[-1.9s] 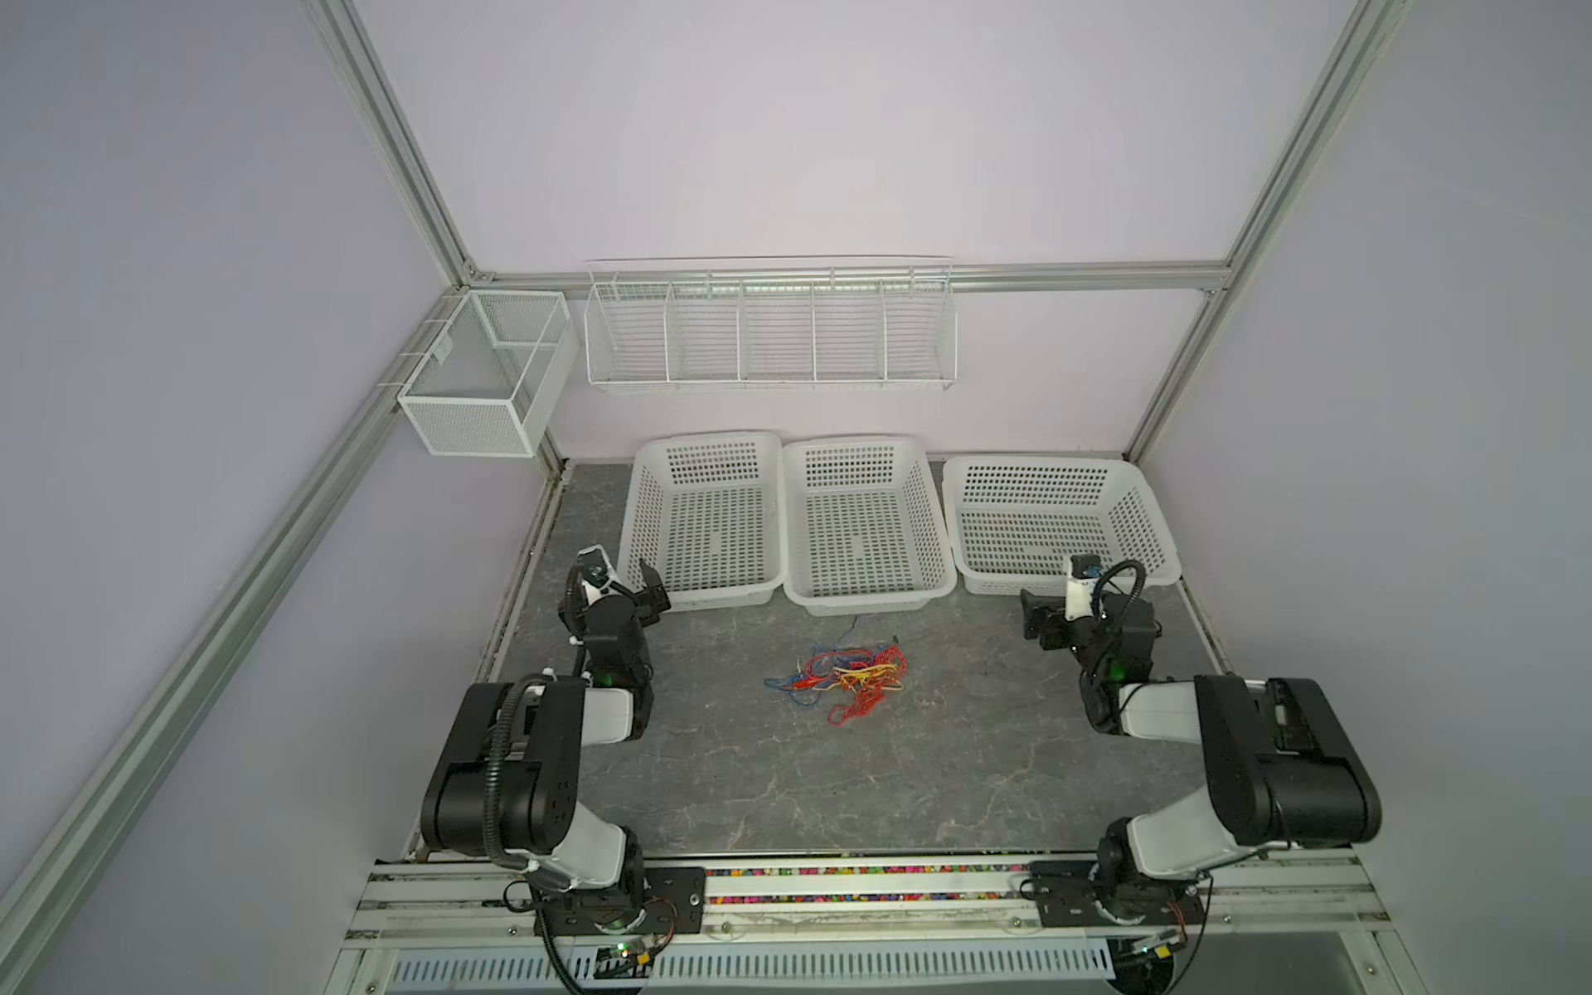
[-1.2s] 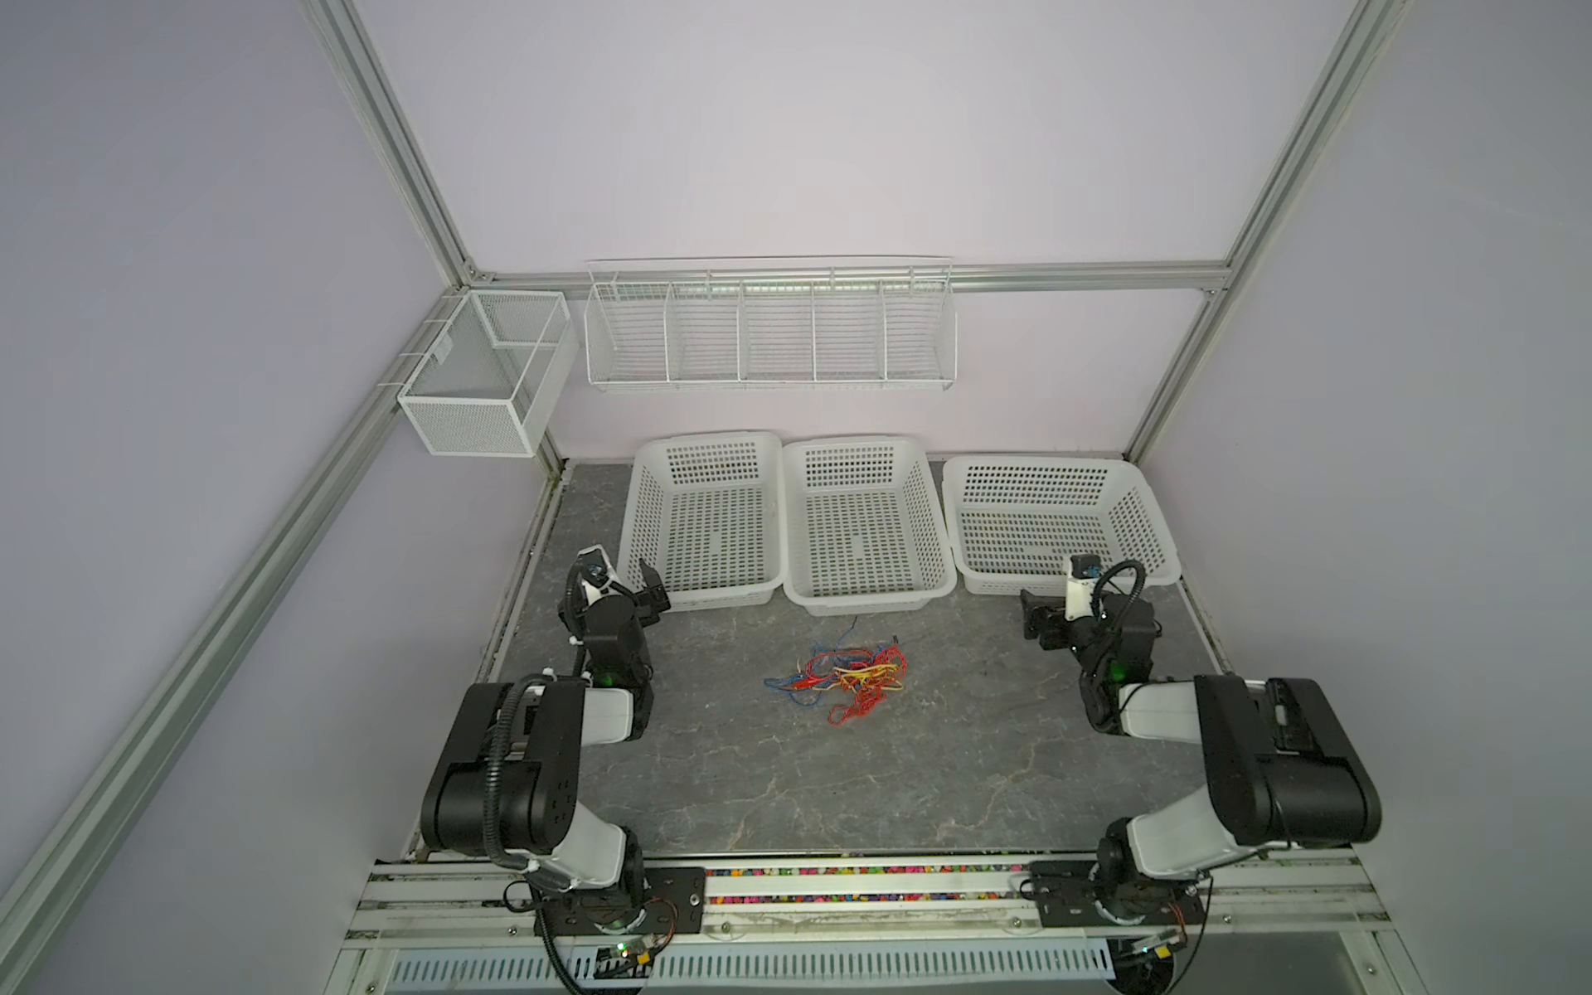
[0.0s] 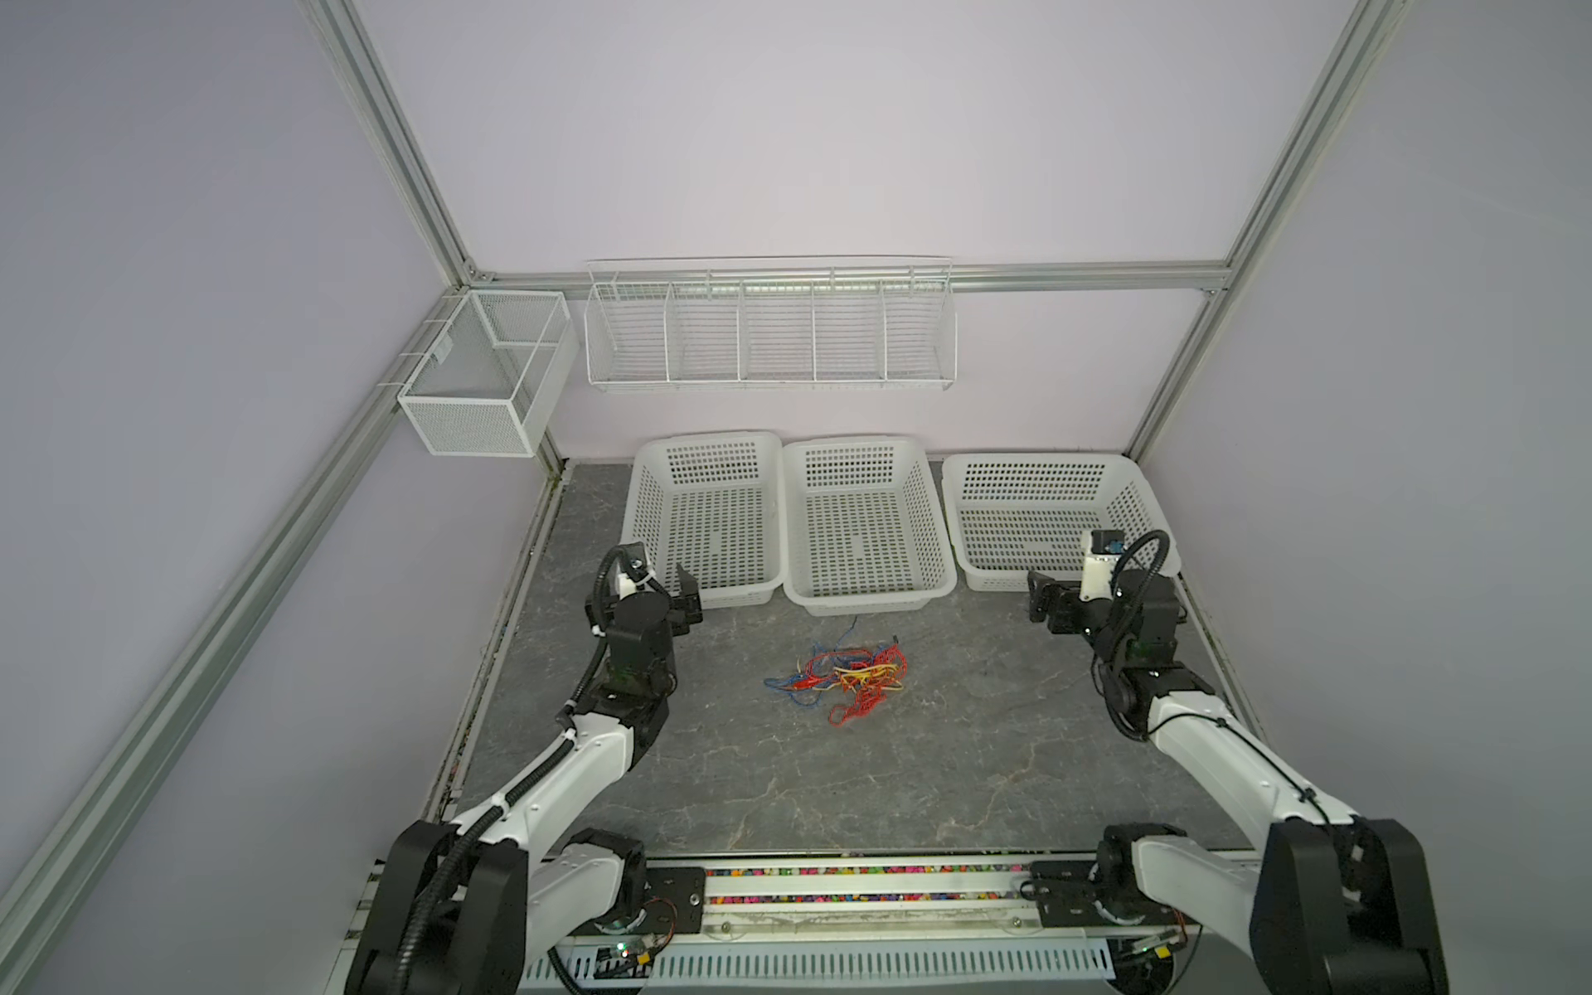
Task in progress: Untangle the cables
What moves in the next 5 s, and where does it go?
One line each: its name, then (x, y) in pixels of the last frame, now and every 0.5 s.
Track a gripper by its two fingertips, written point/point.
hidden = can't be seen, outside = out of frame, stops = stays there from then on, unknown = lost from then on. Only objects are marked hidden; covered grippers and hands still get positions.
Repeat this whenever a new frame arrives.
blue cable: (838, 669) (838, 669) (838, 669) (838, 669) (837, 669) (834, 669) (828, 669) (823, 671) (817, 675) (811, 648) (811, 648)
red cable: (853, 682) (853, 682) (853, 682) (847, 685) (841, 687) (839, 687) (835, 690) (833, 692) (830, 693) (827, 656) (831, 648)
yellow cable: (866, 677) (866, 677) (866, 677) (857, 680) (850, 682) (846, 682) (842, 682) (841, 682) (839, 685) (835, 652) (836, 644)
robot's left gripper: (608, 582)/(677, 570) (709, 609)/(775, 617) (755, 637)/(817, 646) (780, 644)/(840, 658) (802, 653)/(829, 659) (806, 647)/(809, 648) (801, 642)/(804, 643) (767, 649)/(807, 656) (727, 661)/(779, 663) (711, 661)/(768, 661) (734, 645)/(798, 658)
robot's right gripper: (1029, 575)/(1085, 575) (957, 622)/(1007, 610) (889, 657)/(932, 641) (859, 661)/(894, 647) (863, 659)/(865, 657) (878, 647)/(881, 645) (835, 630)/(852, 619) (813, 640)/(832, 627) (800, 627)/(804, 625) (800, 588)/(802, 587) (803, 584)/(805, 583)

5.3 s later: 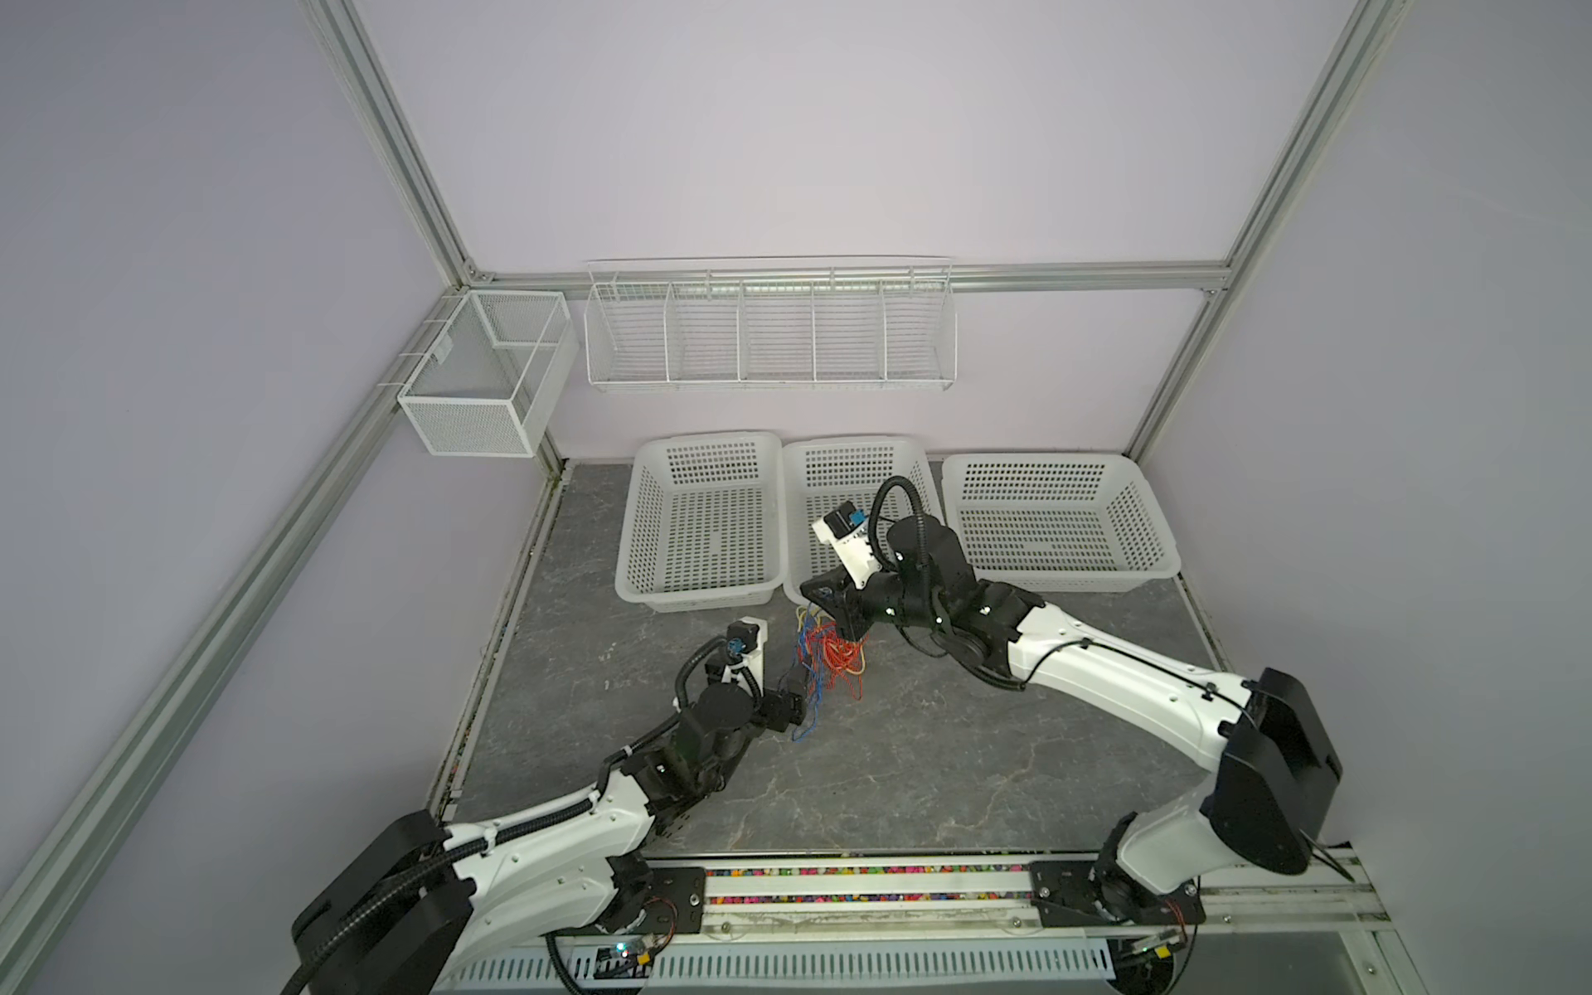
blue cable: (813, 659) (826, 642) (838, 625) (863, 618) (887, 613) (900, 596) (904, 576) (895, 568) (895, 580) (913, 616) (938, 659)
blue cable: (811, 672) (795, 661) (778, 651) (765, 646) (766, 645) (774, 644) (783, 640) (792, 634) (801, 635) stops
red cable: (836, 654) (818, 657) (799, 660) (776, 662) (769, 663) (777, 667) (793, 671) (806, 670) (818, 674) (830, 677) (833, 677)
yellow cable: (838, 649) (822, 649) (806, 649) (785, 651) (777, 653) (788, 655) (812, 662) (832, 668) (841, 669) stops
robot's left gripper: (752, 645)/(808, 659) (795, 648)/(798, 649) (766, 647)/(768, 648) (716, 647)/(719, 647) (715, 651)/(717, 650) (723, 649)/(726, 648) (726, 647)/(735, 646) (732, 639)/(784, 646) (766, 623)/(817, 636) (773, 629)/(821, 640) (776, 629)/(823, 640)
robot's right gripper: (801, 590)/(803, 589) (820, 591)/(821, 590) (907, 567)/(909, 566) (1000, 578)/(1003, 578) (997, 581)/(999, 581) (1015, 521)/(1018, 521) (1043, 507)/(1046, 507) (1004, 505)/(1007, 504) (1001, 521)/(1007, 520) (1018, 584)/(1034, 584) (942, 619)/(973, 610)

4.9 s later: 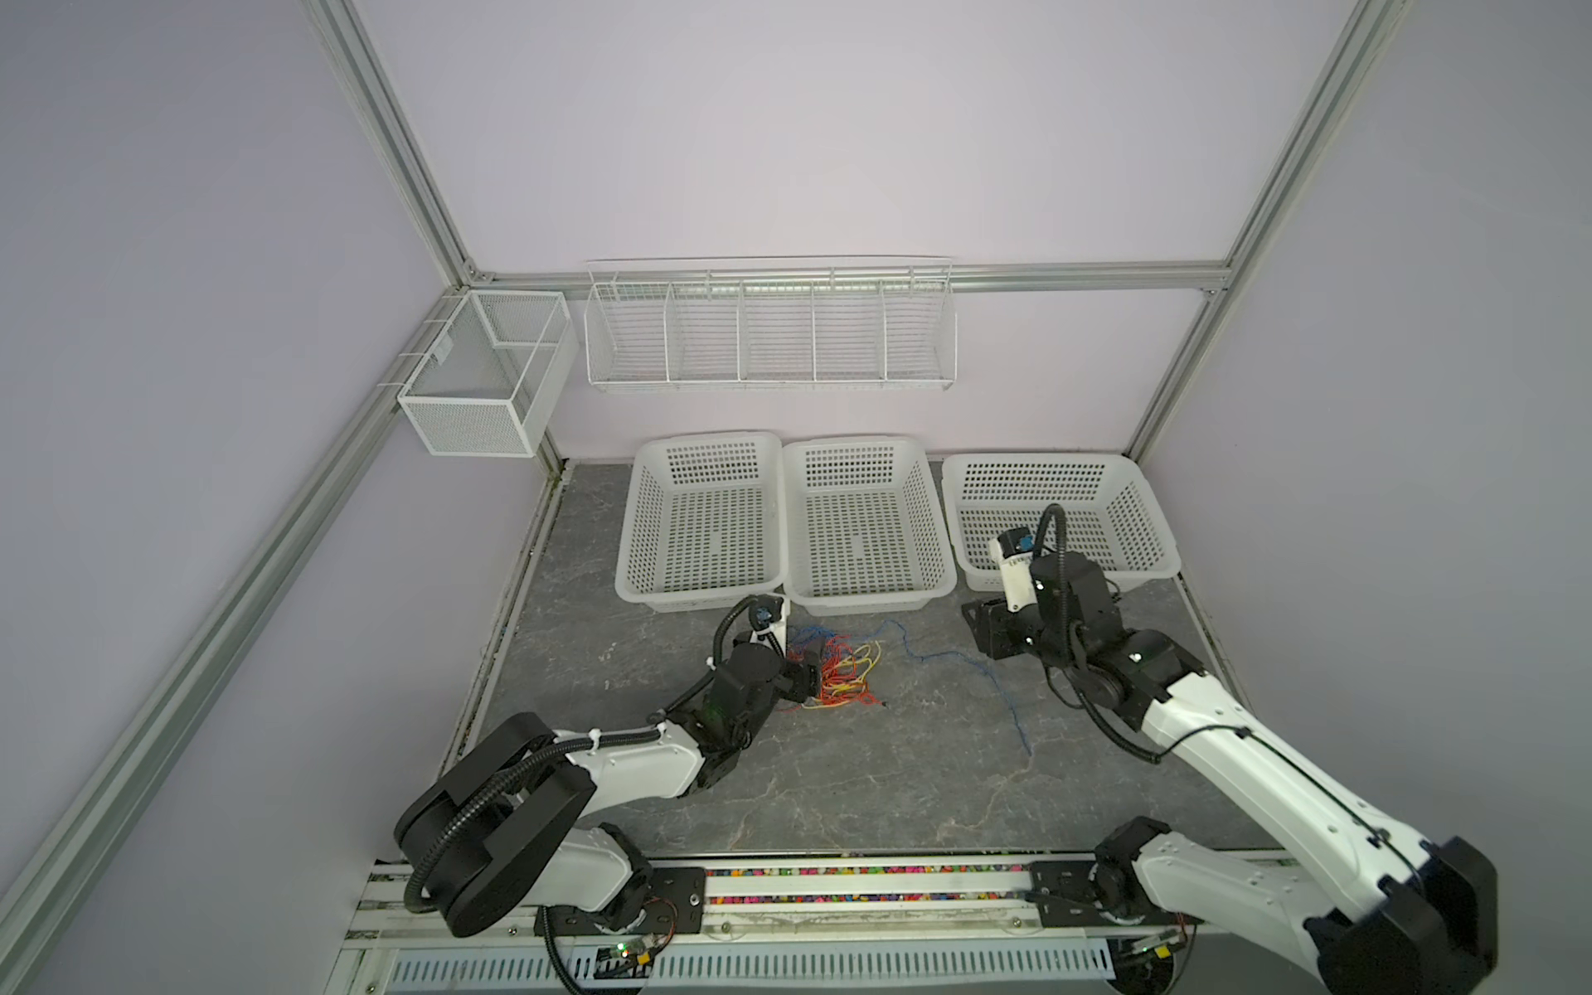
blue cable: (938, 659) (938, 659) (938, 659) (930, 657) (938, 642) (950, 635) (950, 629) (952, 633) (947, 644) (938, 659) (936, 669)
blue cable: (808, 637) (808, 637) (808, 637) (804, 631) (816, 604) (832, 599) stops
red cable: (833, 677) (833, 677) (833, 677) (831, 679) (831, 662) (851, 663) (841, 649) (835, 633) (830, 629) stops
yellow cable: (851, 672) (851, 672) (851, 672) (849, 676) (853, 657) (871, 654) (866, 647) (850, 649) (838, 644) (828, 636) (820, 630)
robot's left gripper: (776, 629)/(823, 640) (775, 632)/(821, 642) (775, 631)/(820, 641) (771, 628)/(818, 638) (724, 612)/(775, 616) (728, 626)/(785, 637) (754, 618)/(815, 639) (759, 611)/(821, 636) (763, 597)/(828, 624) (780, 600)/(835, 621) (798, 605)/(801, 606)
robot's right gripper: (963, 609)/(995, 602) (896, 643)/(926, 629) (880, 636)/(903, 625) (872, 632)/(874, 631) (889, 603)/(890, 602) (899, 597)/(900, 596) (898, 596)/(900, 595) (894, 594)/(896, 593) (886, 607)/(888, 606) (867, 623)/(869, 622) (877, 614)/(878, 612)

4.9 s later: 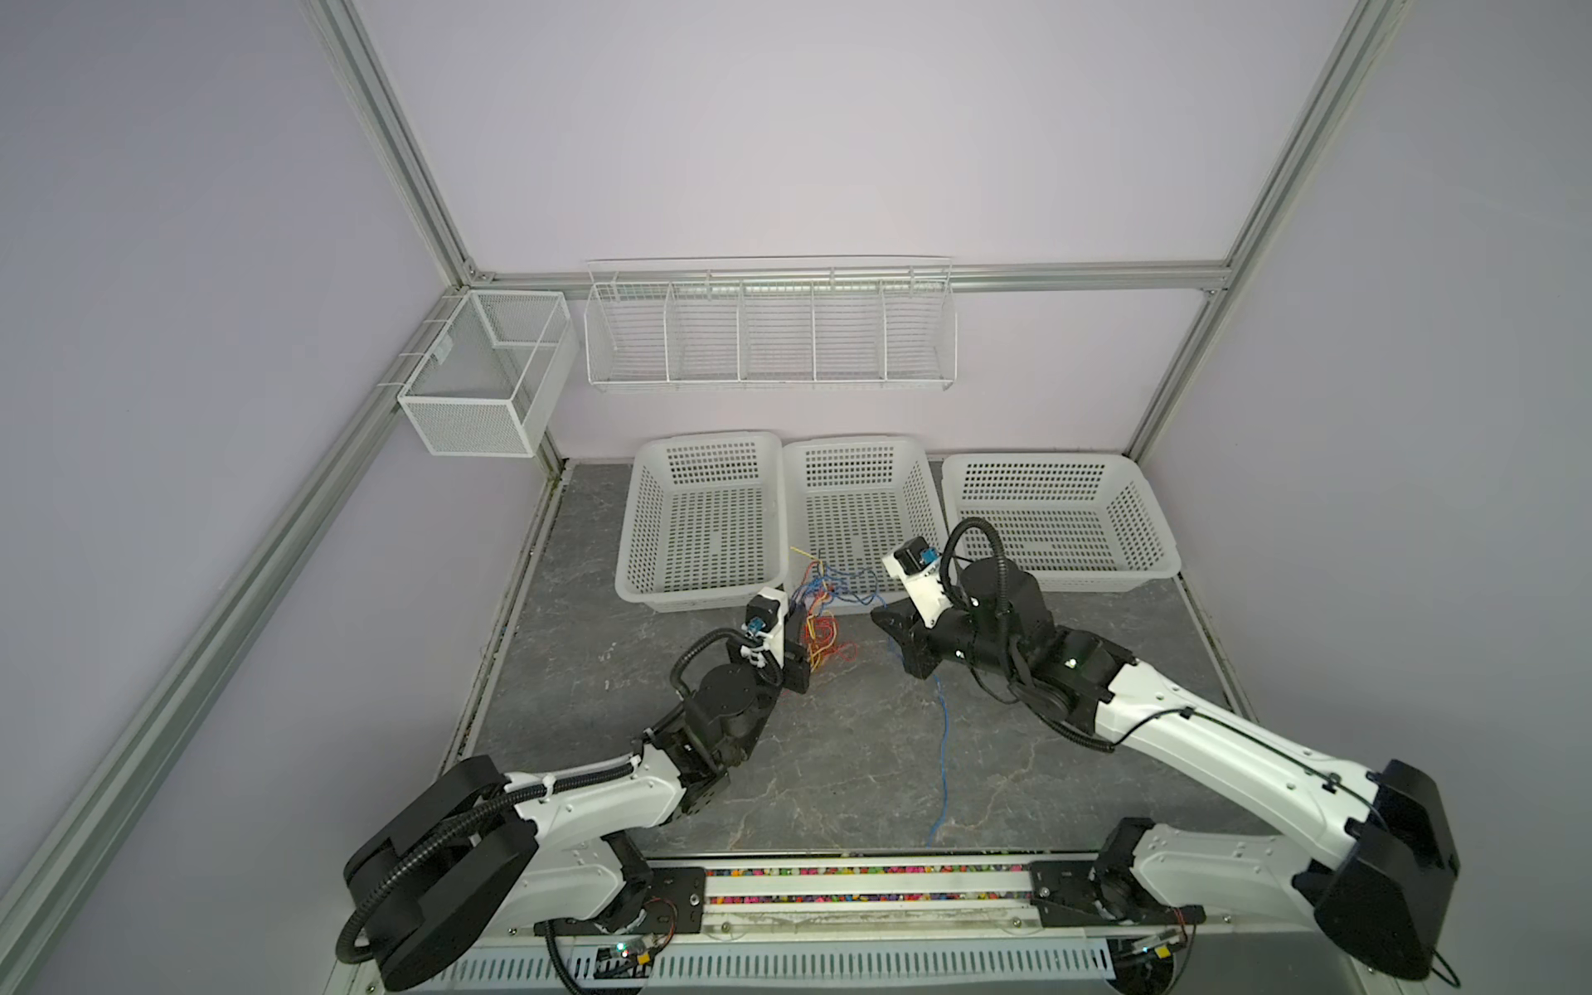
blue cable: (930, 672) (958, 657) (963, 654) (970, 662) (974, 663) (981, 657) stops
red cable: (821, 634) (818, 639) (816, 652) (823, 642) (809, 660) stops
yellow cable: (821, 629) (818, 634) (816, 657) (838, 652) (823, 693) (827, 706) (845, 692) stops
robot's left gripper: (797, 605)/(803, 607) (790, 610)/(793, 611) (782, 627)/(785, 629) (748, 618)/(797, 636) (720, 596)/(773, 611) (743, 599)/(793, 620) (759, 591)/(808, 619) (765, 592)/(810, 629) (746, 598)/(806, 624) (765, 604)/(811, 609) (795, 609)/(831, 610)
robot's right gripper: (872, 616)/(873, 615) (901, 606)/(903, 605) (900, 609)/(902, 608) (915, 604)/(917, 602) (906, 613)/(907, 611) (916, 600)/(918, 598) (916, 609)/(917, 607) (913, 618)/(914, 616) (919, 606)/(920, 605) stops

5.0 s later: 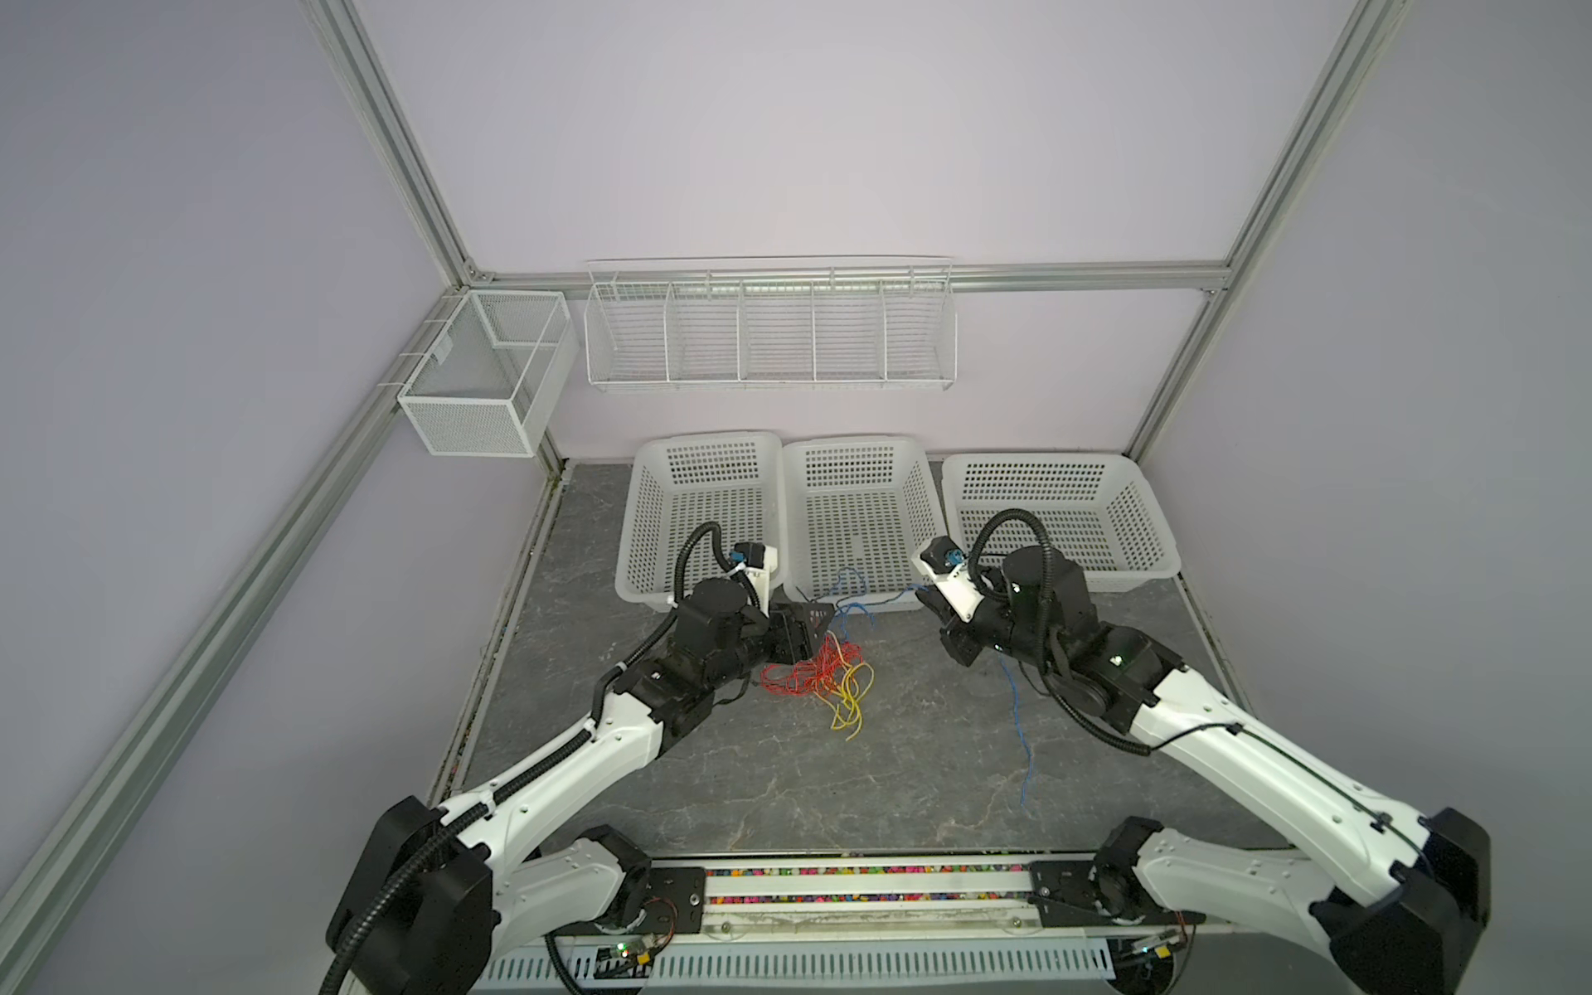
blue cable: (988, 654) (983, 657) (981, 660) (980, 662) (983, 657) (982, 656) (978, 654) (978, 654) (983, 650) (1004, 639) (1033, 632)
blue cable: (843, 604) (843, 595) (834, 607) (831, 609) (829, 604) (825, 604) (821, 604) (825, 597) (832, 586) (825, 582) (800, 573)
robot's left gripper: (795, 609)/(831, 610) (802, 616)/(827, 614) (796, 604)/(829, 601) (798, 606)/(825, 599) (774, 612)/(808, 607) (771, 602)/(810, 595) (785, 626)/(819, 614) (807, 615)/(819, 609) (812, 612)/(814, 612) (811, 605)/(813, 604) (793, 604)/(795, 604)
robot's right gripper: (918, 595)/(919, 593) (910, 596)/(912, 594) (904, 600)/(905, 598) (904, 601)/(906, 599) (910, 591)/(911, 589) (907, 594)/(908, 592) (903, 592)/(904, 590) (902, 583)/(904, 581) (905, 586)/(907, 584) (967, 579)/(969, 578) (991, 587)/(993, 586)

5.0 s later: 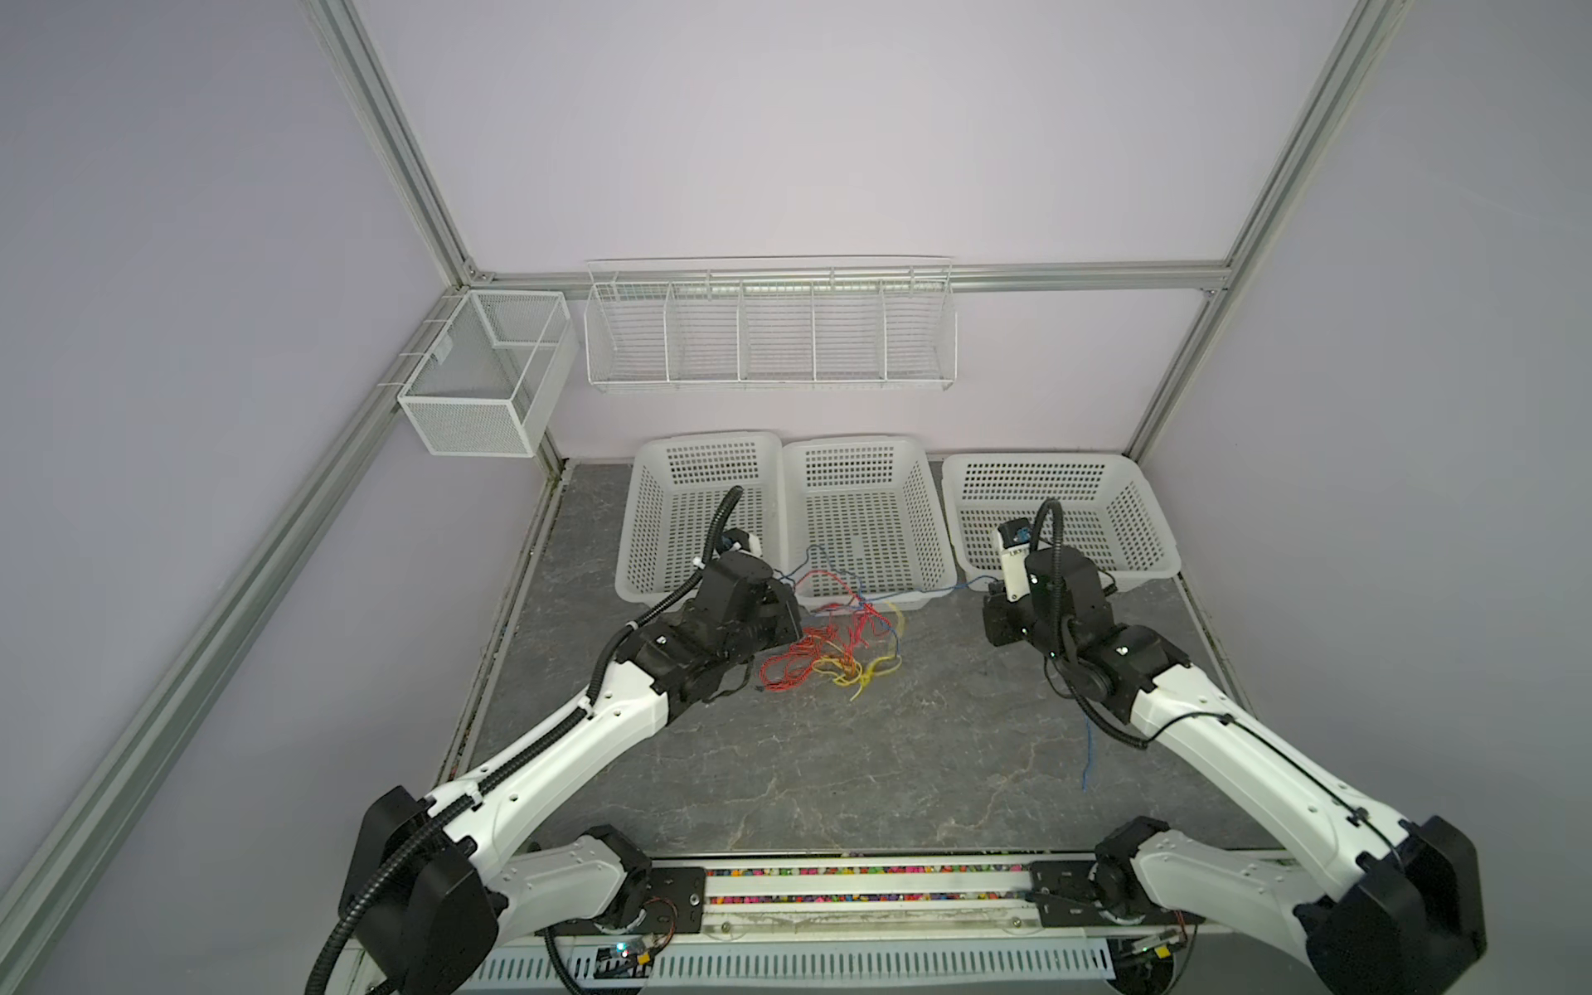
blue cable: (1035, 632) (1060, 607) (1045, 545) (1051, 501) (1054, 504) (1055, 516) (1068, 524) stops
blue cable: (799, 572) (751, 604) (759, 580) (769, 573) (775, 574) (776, 575) (776, 575) (787, 572) (821, 575) (856, 585) (853, 590)
red cable: (818, 639) (779, 664) (786, 657) (792, 657) (793, 659) (793, 659) (793, 659) (796, 659) (808, 665) (831, 672) (831, 672)
robot's left gripper: (787, 605)/(789, 605) (721, 629)/(723, 628) (741, 619)/(744, 619) (749, 618)/(752, 617) (754, 618)/(756, 618) (754, 618)/(756, 618) (753, 617)/(756, 617) (760, 617)/(762, 616) (791, 619)/(793, 620) (820, 615)/(823, 616) (817, 611)/(834, 619)
robot's right gripper: (996, 586)/(998, 586) (1065, 578)/(1067, 579) (1061, 520)/(1063, 521) (1090, 512)/(1092, 513) (1083, 525)/(1085, 525) (1075, 537)/(1088, 539) (1066, 503)/(1105, 511) (1017, 502)/(1057, 506) (903, 543)/(934, 532) (866, 571)/(889, 555) (858, 574)/(859, 574)

